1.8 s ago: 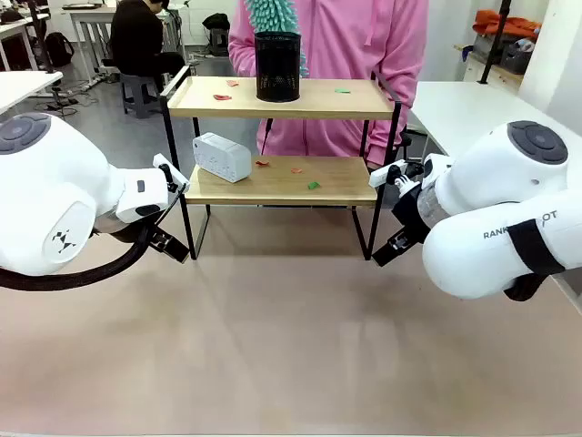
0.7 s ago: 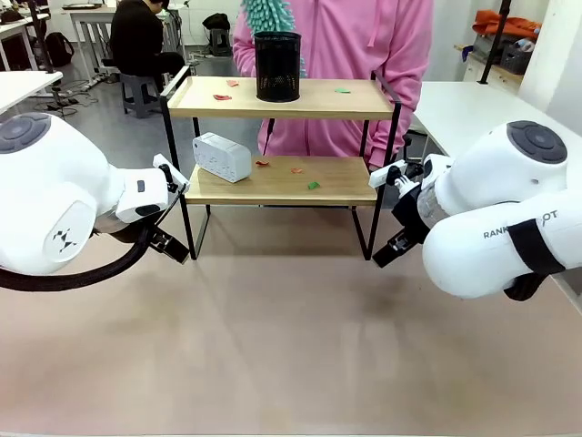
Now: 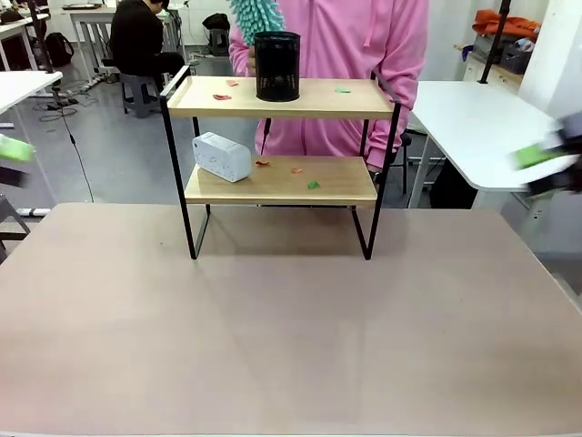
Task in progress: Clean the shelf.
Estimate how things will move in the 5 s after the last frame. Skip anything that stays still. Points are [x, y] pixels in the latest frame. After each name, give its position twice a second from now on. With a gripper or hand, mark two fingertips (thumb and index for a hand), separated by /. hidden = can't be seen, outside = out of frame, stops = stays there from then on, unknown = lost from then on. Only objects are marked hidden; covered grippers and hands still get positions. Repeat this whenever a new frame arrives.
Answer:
teal microfiber duster: [256, 7] [196, 21] [136, 35] [125, 74] [113, 95] [110, 91] [108, 88] stops
hand on the left: [266, 44]/[258, 53] [234, 48]/[223, 58] [202, 53]/[187, 64] [176, 55]/[166, 69] [166, 68]/[157, 83] [163, 66]/[156, 80] stops
robot's left gripper: [30, 158]/[30, 181] outside outside outside outside outside outside outside/[2, 122] [25, 55]/[37, 113] [64, 69]/[73, 126] [69, 73]/[77, 129]
robot's right gripper: [526, 193]/[515, 162] outside outside outside stops

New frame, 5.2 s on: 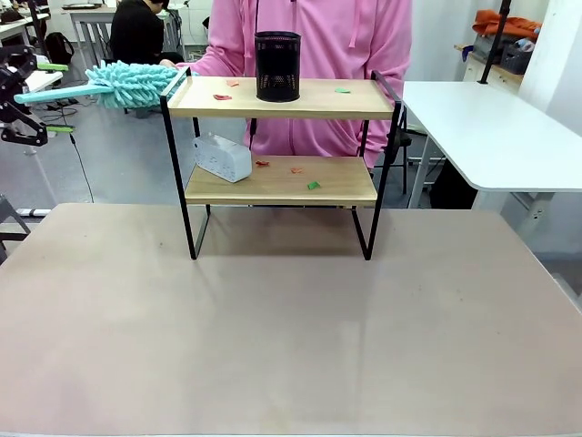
teal microfiber duster: [108, 86] [107, 86] [106, 88] [105, 92] [81, 88] [23, 75] [32, 177] [32, 177] [32, 175] stops
white rectangular box: [222, 157] [222, 157] [222, 157] [222, 157] [222, 157] [222, 157] [222, 157] [222, 157] [222, 157] [251, 111] [280, 31]
hand on the left: [161, 62]/[154, 76] [161, 62]/[154, 76] [160, 62]/[153, 76] [156, 99]/[158, 117] [152, 150]/[166, 173] outside outside outside [242, 130]/[211, 133] [259, 105]/[237, 112] [271, 38]/[284, 42]
robot's left gripper: [69, 72]/[77, 128] [83, 96]/[84, 99] [83, 89]/[86, 108] [85, 95]/[86, 102] [59, 89]/[61, 96] outside outside outside stops

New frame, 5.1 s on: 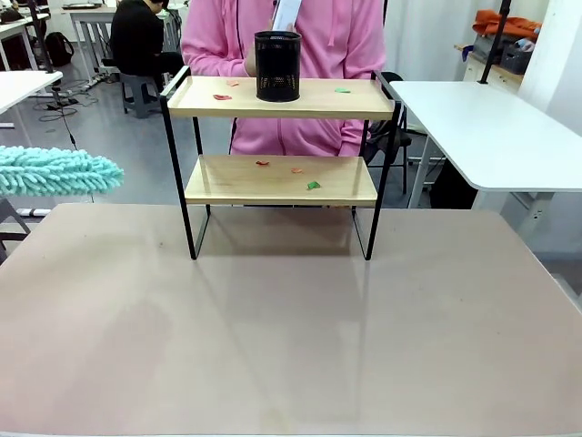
teal microfiber duster: [33, 171] [45, 160] [59, 210] [105, 199] [118, 197] [132, 193] [153, 186] [174, 179] [186, 175] [194, 173] [209, 179]
white rectangular box: [286, 13] [288, 12] [288, 12] [296, 13] [316, 14] [328, 15] [332, 17] [337, 18] [342, 19] [346, 19] [350, 19]
hand on the left: [273, 22]/[295, 25] [273, 22]/[296, 25] [273, 22]/[296, 25] [280, 23]/[304, 26] [301, 18]/[325, 20] [314, 16]/[338, 17] [319, 16]/[342, 18] [324, 16]/[347, 20] [328, 16]/[351, 21] [332, 16]/[355, 23] [336, 16]/[359, 24]
hand on the right: outside outside outside outside [364, 199]/[369, 214] [366, 200]/[371, 215] [369, 202]/[375, 216] [372, 203]/[378, 218] stops
robot's left gripper: outside outside outside [16, 225]/[16, 228] [68, 230]/[66, 232] [61, 221]/[59, 223] [118, 208]/[114, 209] [156, 197]/[152, 197] [163, 207]/[158, 206] [174, 203]/[169, 203] [193, 212]/[188, 212]

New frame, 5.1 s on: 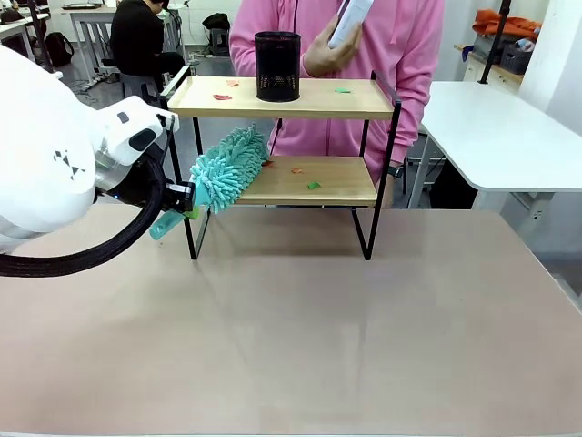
teal microfiber duster: [213, 181] [219, 184] [246, 196] [255, 215] [253, 237] [201, 233] [103, 177] [9, 98] [15, 91] stops
white rectangular box: [351, 19] [354, 20] [356, 20] [355, 20] [355, 21] [353, 21] [351, 22] [348, 23] [303, 80] [246, 155] [246, 155]
black mesh pen holder: [277, 66] [277, 66] [277, 66] [277, 66] [277, 66] [277, 66] [277, 66] [277, 66] [277, 66] [277, 66] [286, 51]
red paper scrap: [266, 163] [275, 164] [316, 181] [338, 217] [337, 273] stops
orange paper scrap: [296, 170] [296, 170] [323, 182] [347, 217] [356, 278] stops
green paper scrap: [314, 185] [314, 185] [318, 189] [331, 218] [330, 258] stops
hand on the left: [336, 16]/[360, 24] [339, 17]/[363, 25] [341, 17]/[364, 26] [341, 18]/[363, 27] [340, 18]/[363, 27] [338, 18]/[361, 28] [336, 19]/[359, 28] [334, 21]/[356, 28] [299, 72]/[303, 77] [259, 120]/[241, 123] [278, 45]/[267, 49]
robot's left gripper: [195, 214]/[190, 214] [204, 218]/[199, 218] [222, 230]/[217, 229] [217, 251]/[214, 250] [197, 262]/[196, 260] [146, 262]/[146, 260] outside outside outside stops

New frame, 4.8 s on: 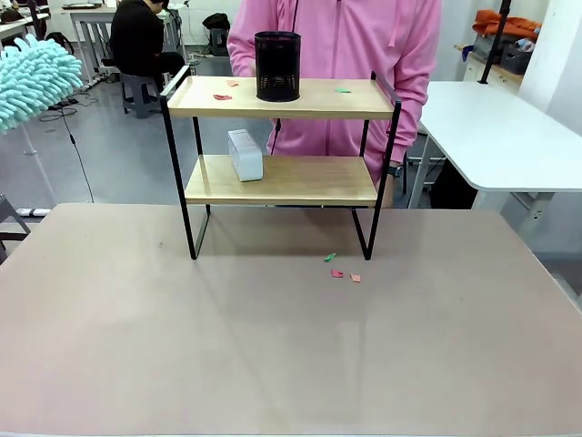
teal microfiber duster: [16, 87] [16, 87] [14, 86] [15, 39] [37, 27] [71, 39] [131, 73] [169, 80] [206, 81] [243, 82] [288, 81]
black mesh pen holder: [277, 66] [299, 28] [299, 10] [296, 13] [300, 17] [309, 19] [328, 18] [337, 19] [340, 20] stops
red paper scrap: [222, 96] [222, 96] [222, 96] [222, 96] [222, 96] [222, 96] [222, 96] [233, 97] [259, 99] [286, 100] [326, 104]
orange paper scrap: [232, 83] [232, 83] [232, 83] [232, 83] [232, 83] [232, 83] [232, 83] [243, 83] [271, 84] [299, 84] [344, 84]
green paper scrap: [342, 90] [342, 90] [342, 90] [342, 90] [342, 90] [342, 90] [342, 90] [342, 90] [342, 90] [342, 90] [354, 92]
hand on the left: [264, 66]/[256, 73] [300, 13]/[284, 14] [298, 3]/[298, 3] [293, 3]/[297, 2] [296, 6]/[302, 5] [304, 6]/[310, 5] [322, 4]/[331, 3] [331, 4]/[341, 3] [335, 5]/[345, 5] [339, 7]/[349, 6] [339, 7]/[350, 6]
robot's left gripper: outside outside outside outside [52, 58]/[48, 63] [39, 54]/[34, 59] [119, 99]/[113, 103] [151, 103]/[145, 106] [186, 108]/[180, 110] [228, 108]/[222, 110] [271, 107]/[265, 110]

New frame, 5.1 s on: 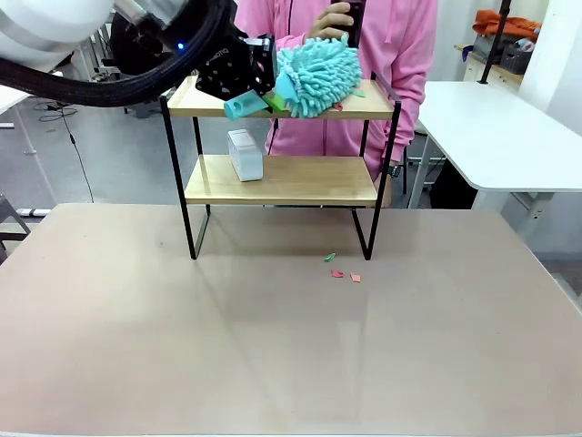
teal microfiber duster: [298, 81] [296, 87] [282, 100] [264, 109] [198, 70] [69, 28] [8, 39] [5, 75] [5, 85] hidden hidden
black mesh pen holder: [344, 22] [343, 22] [345, 23] [346, 25] [346, 27] [345, 28] [343, 27] [341, 25] [305, 40] [287, 58] [284, 61]
red paper scrap: [336, 106] [340, 110] [303, 192] [266, 272] stops
orange paper scrap: [356, 84] [371, 92] [375, 144] [370, 247] [361, 300] stops
green paper scrap: [358, 93] [373, 99] [383, 168] [365, 267] [338, 299] stops
hand on the left: [339, 7]/[349, 6] [339, 8]/[349, 7] [340, 8]/[350, 7] [341, 9]/[351, 8] [340, 11]/[350, 11] [339, 12]/[349, 12] [336, 12]/[346, 12] [333, 10]/[343, 9] [296, 18]/[293, 24] [285, 59]/[276, 70] [294, 115]/[287, 124]
robot's left gripper: [279, 107]/[273, 109] [269, 115]/[264, 117] [244, 116]/[239, 117] [210, 131]/[208, 133] [172, 106]/[171, 109] outside outside outside outside outside outside

